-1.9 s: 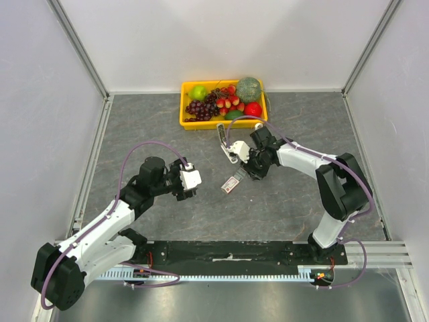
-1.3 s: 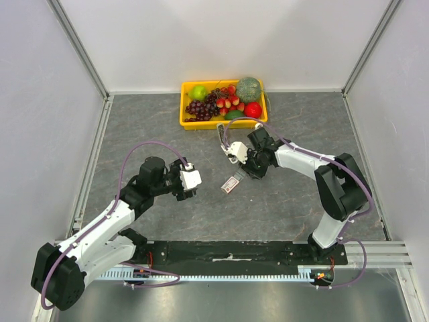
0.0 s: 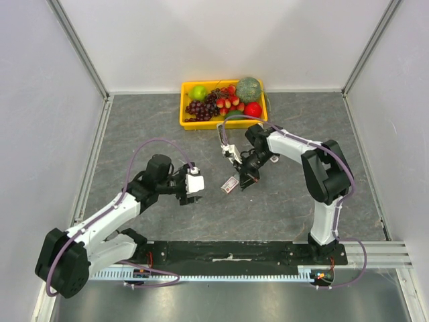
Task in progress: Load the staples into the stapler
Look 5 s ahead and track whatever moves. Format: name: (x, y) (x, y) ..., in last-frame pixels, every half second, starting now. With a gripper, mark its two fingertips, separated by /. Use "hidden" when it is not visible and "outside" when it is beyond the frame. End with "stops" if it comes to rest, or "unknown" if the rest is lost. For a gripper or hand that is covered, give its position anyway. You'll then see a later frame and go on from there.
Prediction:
robot's right gripper: (240, 189)/(240, 189) (250, 179)/(250, 176) (249, 183)/(249, 179) (249, 183)/(250, 180) (251, 180)/(251, 174) (250, 180)/(251, 174) (248, 178)/(249, 172) (248, 176)/(250, 170) (250, 177)/(252, 171) (248, 177)/(250, 171) (249, 180)/(251, 175)

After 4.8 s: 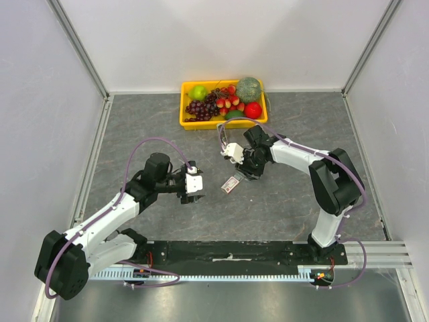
robot's right gripper: (249, 179)/(250, 174) (251, 178)/(253, 173) (250, 179)/(253, 173) (249, 176)/(252, 169) (249, 176)/(252, 170) (250, 177)/(253, 170) (251, 177)/(254, 170) (254, 170)/(255, 162) (248, 183)/(246, 175) (248, 180)/(246, 172) (251, 181)/(249, 173)

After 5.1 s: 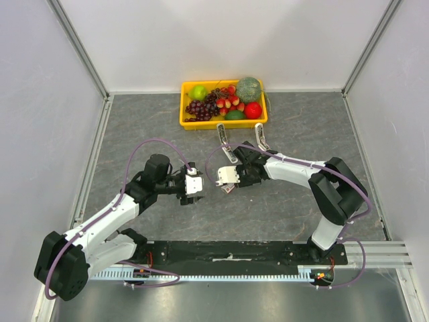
robot's right gripper: (251, 181)/(249, 173) (252, 179)/(251, 171) (252, 180)/(250, 172) (251, 181)/(250, 173) (251, 181)/(250, 173) (251, 178)/(250, 170) (251, 178)/(251, 171) (251, 179)/(250, 171) (246, 180)/(245, 173) (246, 187)/(245, 180) (248, 191)/(247, 183)

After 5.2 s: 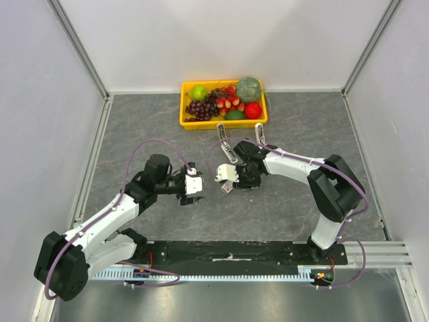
robot's left gripper: (203, 175)/(204, 196) (203, 175)/(204, 196) (203, 175)/(204, 196) (203, 175)/(204, 196) (203, 174)/(205, 195) (203, 174)/(205, 195) (203, 174)/(205, 195) (203, 174)/(205, 195) (203, 174)/(205, 196) (209, 172)/(209, 194) (221, 170)/(218, 192)
robot's right gripper: (248, 190)/(247, 182) (248, 190)/(247, 184) (243, 188)/(243, 188) (242, 188)/(242, 188) (242, 196)/(241, 183) (240, 197)/(239, 186) (239, 194)/(239, 188) (238, 194)/(238, 192) (239, 196)/(239, 194) (240, 195)/(239, 194) (240, 191)/(240, 190)

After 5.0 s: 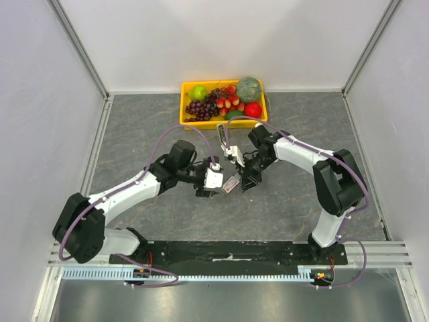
robot's left gripper: (223, 170)/(220, 192) (234, 175)/(229, 195) (244, 176)/(241, 187) (247, 178)/(244, 189) (248, 179)/(246, 186) (249, 179)/(247, 187) (249, 179)/(248, 185) (249, 181)/(249, 182) (249, 184)/(249, 185) (247, 191)/(247, 191) (249, 192)/(249, 193)
robot's right gripper: (240, 191)/(240, 190) (243, 187)/(243, 186) (245, 184)/(245, 183) (246, 183)/(245, 182) (247, 182)/(246, 182) (248, 180)/(248, 180) (248, 181)/(248, 180) (249, 180)/(249, 180) (250, 180)/(249, 177) (259, 174)/(258, 168) (282, 167)/(285, 154)

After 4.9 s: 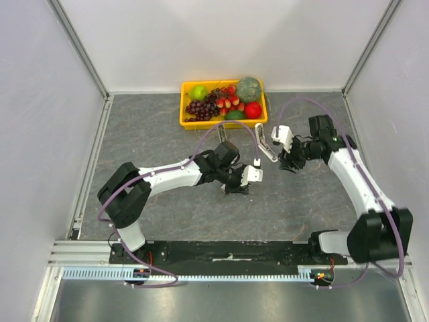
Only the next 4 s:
silver staple strip: (251, 194) (260, 187) hidden hidden hidden hidden hidden (257, 201) (257, 201)
robot's left gripper: (248, 193)/(248, 194) (257, 188)/(257, 189) (260, 181)/(261, 182) (263, 178)/(263, 179) (263, 179)/(263, 179) (263, 178)/(263, 179) (263, 179)/(263, 180) (257, 174)/(258, 175) (207, 160)/(212, 165)
robot's right gripper: (279, 167)/(282, 155) (287, 174)/(289, 157) (274, 187)/(273, 170) (265, 183)/(265, 169) (264, 178)/(265, 169) (264, 178)/(264, 174) (264, 179)/(265, 170) (265, 182)/(265, 170) (264, 196)/(262, 186)

